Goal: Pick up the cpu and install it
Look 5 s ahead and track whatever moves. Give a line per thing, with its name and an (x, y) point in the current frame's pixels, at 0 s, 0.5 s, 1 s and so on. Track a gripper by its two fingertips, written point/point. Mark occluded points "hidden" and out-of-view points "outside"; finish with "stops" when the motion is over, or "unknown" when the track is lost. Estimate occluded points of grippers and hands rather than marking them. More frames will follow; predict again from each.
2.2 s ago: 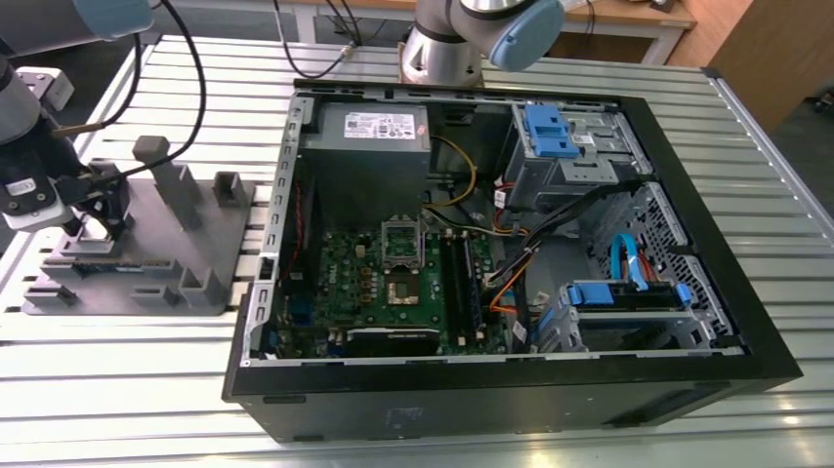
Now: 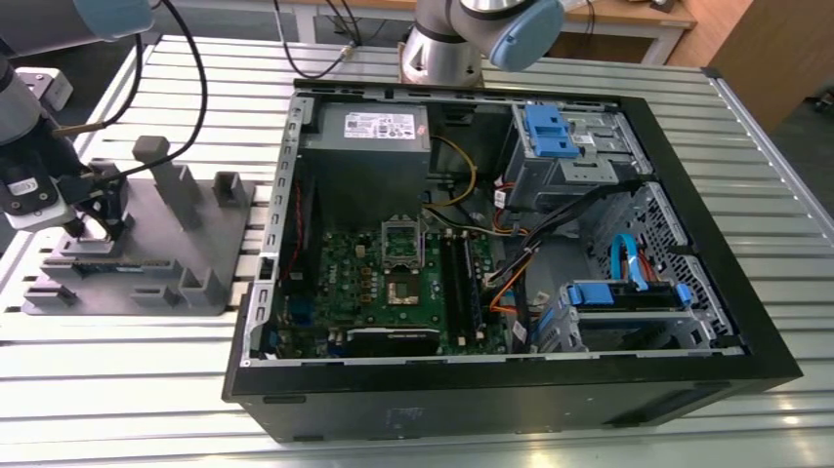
small silver cpu chip: (92, 234) (92, 233) (92, 232) (91, 231) (89, 228) (86, 225) (84, 222) (81, 218) (77, 214) (73, 210) (71, 207)
gripper: (119, 243)/(87, 243) (119, 243)/(87, 243) (118, 242)/(86, 242) (117, 241)/(85, 241) (116, 238)/(83, 238) (113, 235)/(81, 235) (111, 233)/(78, 233) (108, 229)/(75, 229) (105, 225)/(71, 225) (101, 220)/(67, 220) (100, 218)/(65, 218)

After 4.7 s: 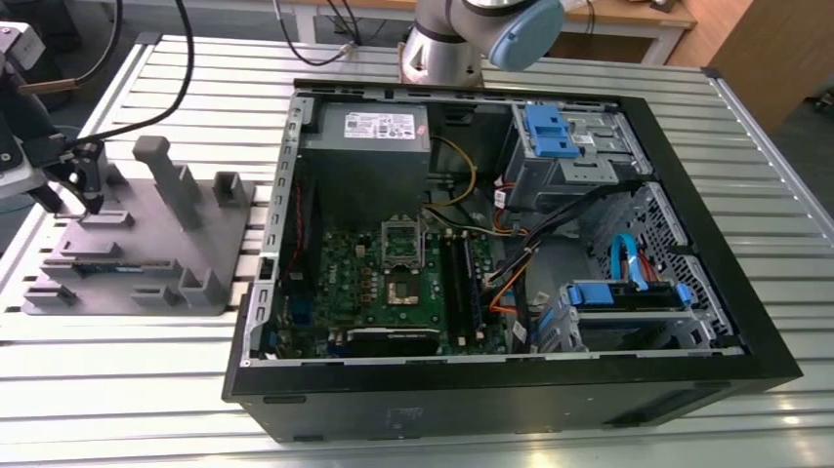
small silver cpu chip: (72, 208) (70, 207) (69, 205) (68, 204) (67, 202) (63, 198) (57, 191) (56, 189) (54, 187) stops
gripper: (100, 218)/(65, 218) (100, 218)/(65, 218) (100, 218)/(65, 218) (99, 218)/(65, 217) (97, 215)/(62, 214) (93, 209)/(57, 209) (88, 203)/(52, 202) (84, 198)/(47, 197) stops

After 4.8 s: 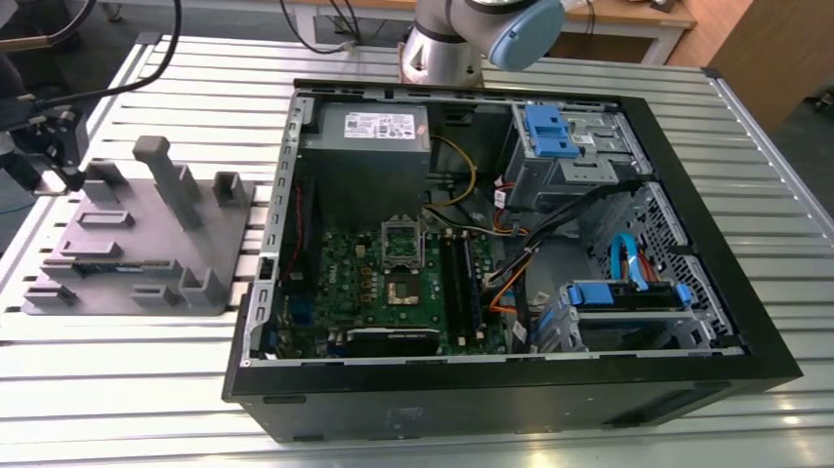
small silver cpu chip: (52, 185) (49, 182) (46, 179) (44, 176) (40, 172) (36, 167) (30, 161) (27, 159) stops
gripper: (83, 196)/(46, 196) (81, 194)/(44, 194) (79, 191)/(42, 191) (76, 187)/(38, 187) (72, 183)/(34, 182) (69, 178)/(30, 177) (65, 173)/(26, 172) (63, 170)/(23, 169) stops

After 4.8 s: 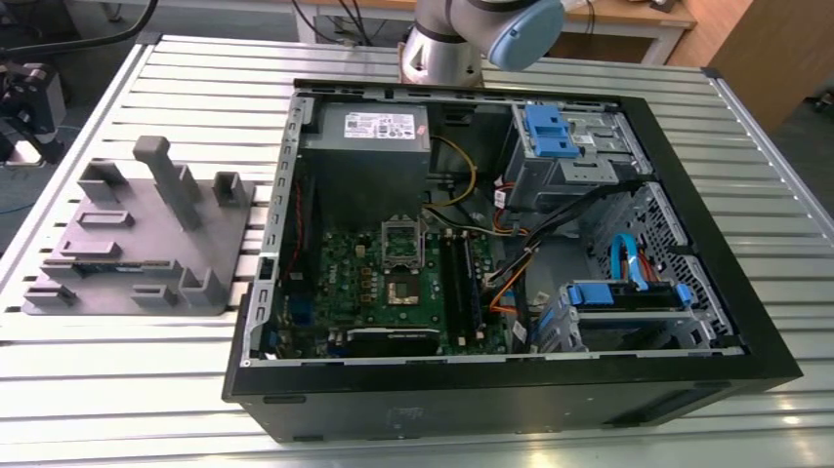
small silver cpu chip: (23, 155) (22, 153) (20, 151) (19, 150) (17, 148) (15, 146) (14, 144) (12, 142) (7, 136) (4, 131) (1, 126)
gripper: (61, 168)/(21, 167) (60, 167)/(20, 166) (59, 164)/(18, 164) (56, 161)/(15, 160) (55, 160)/(14, 159) (54, 159)/(13, 158) (53, 157)/(12, 156) (51, 154)/(9, 153) (48, 150)/(6, 149) (43, 145)/(1, 144) (39, 138)/outside

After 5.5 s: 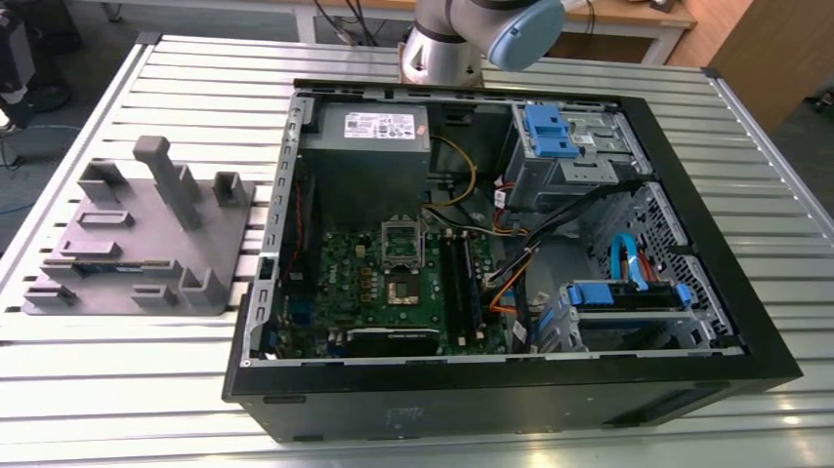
gripper: (34, 132)/outside (29, 126)/outside (24, 119)/outside (20, 114)/outside (15, 108)/outside (10, 102)/outside (5, 94)/outside outside outside outside outside

